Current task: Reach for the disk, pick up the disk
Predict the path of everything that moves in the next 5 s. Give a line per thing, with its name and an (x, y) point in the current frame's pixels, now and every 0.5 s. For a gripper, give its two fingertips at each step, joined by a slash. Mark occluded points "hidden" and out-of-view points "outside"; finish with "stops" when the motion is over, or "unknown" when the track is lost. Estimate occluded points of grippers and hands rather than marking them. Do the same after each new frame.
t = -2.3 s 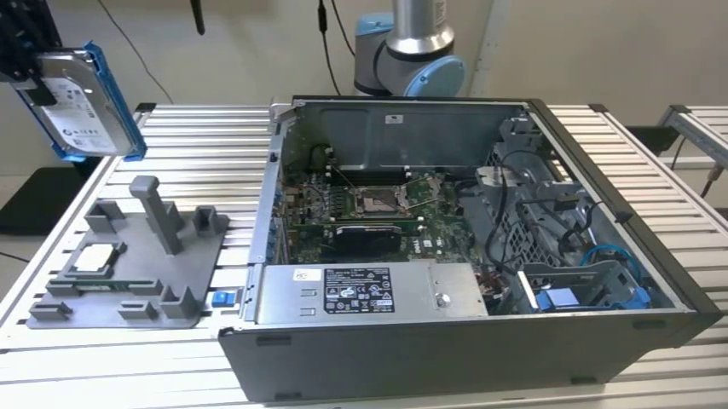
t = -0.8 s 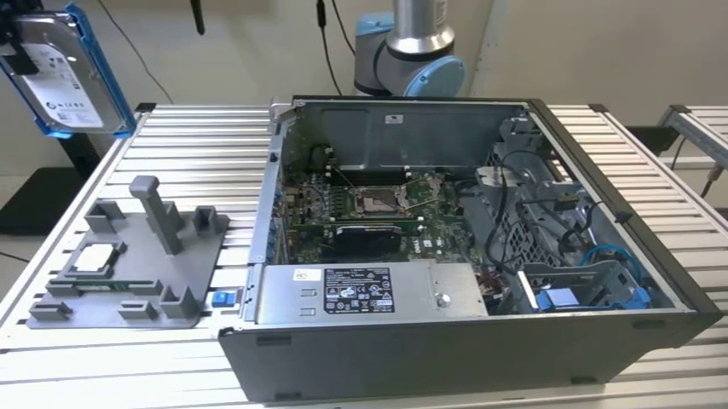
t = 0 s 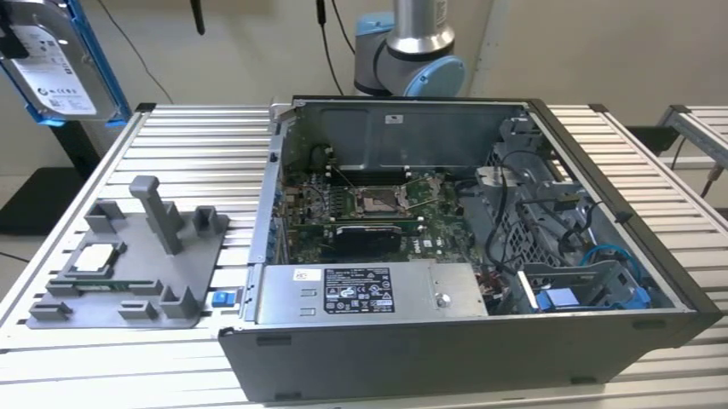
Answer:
hard disk in blue caddy: (57, 59) (53, 52) (50, 45) (46, 38) (43, 33) (48, 33) (59, 33) (74, 33) (90, 33) (106, 33) (120, 34)
gripper: (28, 51)/(28, 51) (22, 41)/(22, 41) (15, 29)/(15, 29) (12, 24)/(12, 24) (11, 24)/(11, 24) (16, 24)/(16, 24) (29, 24)/(29, 24) (47, 24)/(47, 24) (65, 24)/(65, 24) (81, 25)/(81, 25) (97, 25)/(97, 25)

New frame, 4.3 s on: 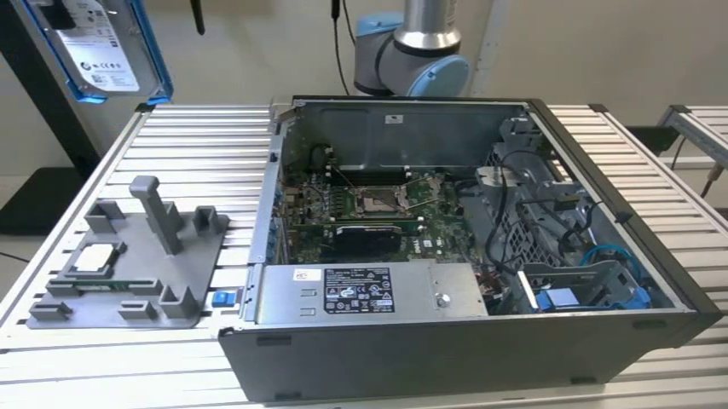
hard disk in blue caddy: (100, 33) (114, 34) (130, 34) (145, 34) (160, 34) (174, 34) (188, 34) (203, 34) (223, 34) (246, 34) (267, 34)
gripper: (75, 25)/(75, 25) (90, 25)/(90, 25) (107, 25)/(107, 25) (124, 25)/(124, 25) (139, 25)/(139, 25) (154, 25)/(154, 25) (168, 25)/(168, 25) (186, 26)/(186, 26) (208, 26)/(208, 26) (229, 26)/(229, 26) (250, 26)/(250, 26)

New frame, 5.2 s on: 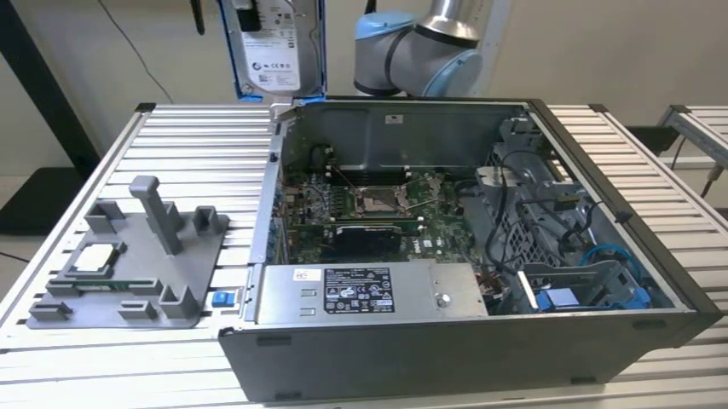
hard disk in blue caddy: (272, 34) (295, 34) (316, 34) (334, 34) (351, 34) (362, 34) (375, 34) (394, 35) (414, 35) (433, 36) (453, 36)
gripper: (258, 27)/(258, 27) (279, 27)/(279, 27) (299, 27)/(299, 27) (316, 27)/(316, 27) (333, 28)/(333, 28) (343, 28)/(343, 28) (358, 28)/(358, 28) (378, 28)/(378, 28) (397, 28)/(397, 28) (418, 29)/(418, 29) (437, 29)/(437, 29)

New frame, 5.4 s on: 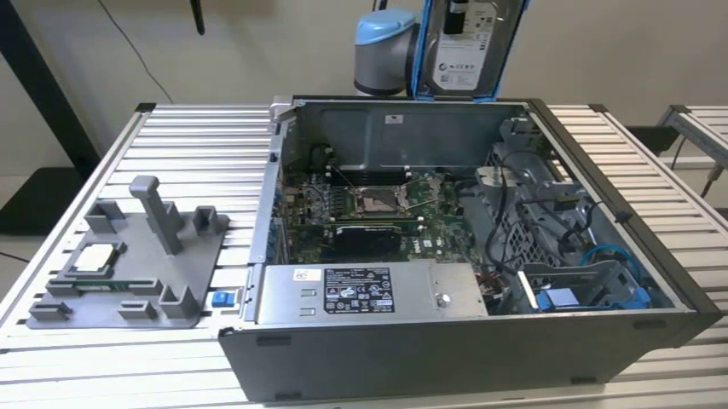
hard disk in blue caddy: (469, 36) (487, 36) (505, 36) (523, 37) (539, 38) (549, 38) (553, 38) (553, 38) (554, 38) (560, 43) (568, 50)
gripper: (452, 29)/(452, 29) (471, 30)/(471, 30) (490, 30)/(490, 30) (508, 30)/(508, 30) (526, 30)/(526, 30) (537, 31)/(537, 31) (538, 31)/(538, 31) (538, 31)/(538, 31) (539, 31)/(539, 31) (542, 36)/(542, 36) (551, 44)/(551, 44)

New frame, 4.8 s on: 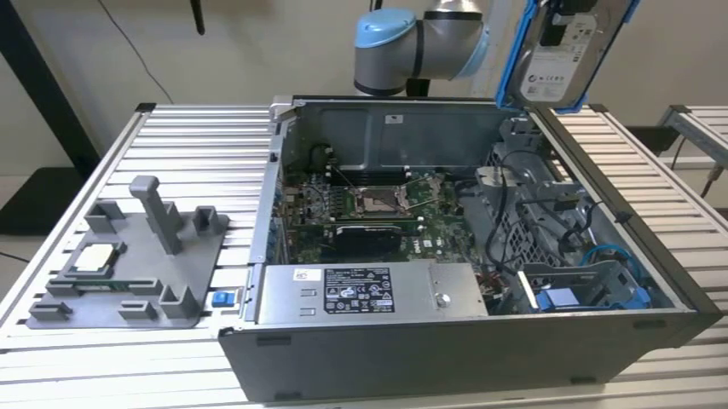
hard disk in blue caddy: (564, 47) (574, 54) (584, 63) (595, 72) (606, 84) (618, 96) (629, 108) (640, 124) (650, 140) (659, 157) (659, 164)
gripper: (547, 41)/(547, 41) (555, 49)/(555, 49) (564, 59)/(564, 59) (574, 68)/(574, 68) (584, 79)/(584, 79) (596, 91)/(596, 91) (606, 105)/(606, 105) (617, 121)/(617, 121) (629, 137)/(629, 137) (638, 156)/(638, 156) (637, 164)/(637, 164)

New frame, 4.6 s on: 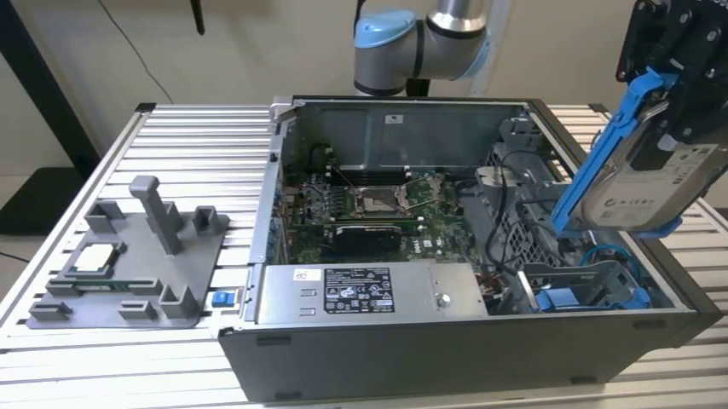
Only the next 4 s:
hard disk in blue caddy: (661, 160) (659, 165) (657, 169) (655, 175) (652, 187) (648, 198) (642, 206) (635, 214) (629, 222)
gripper: (639, 158)/(639, 158) (637, 164)/(637, 164) (637, 164)/(637, 164) (630, 172)/(630, 172) (627, 184)/(627, 184) (626, 199)/(626, 199) (620, 206)/(620, 206) (614, 213)/(614, 213) (611, 217)/(611, 217)

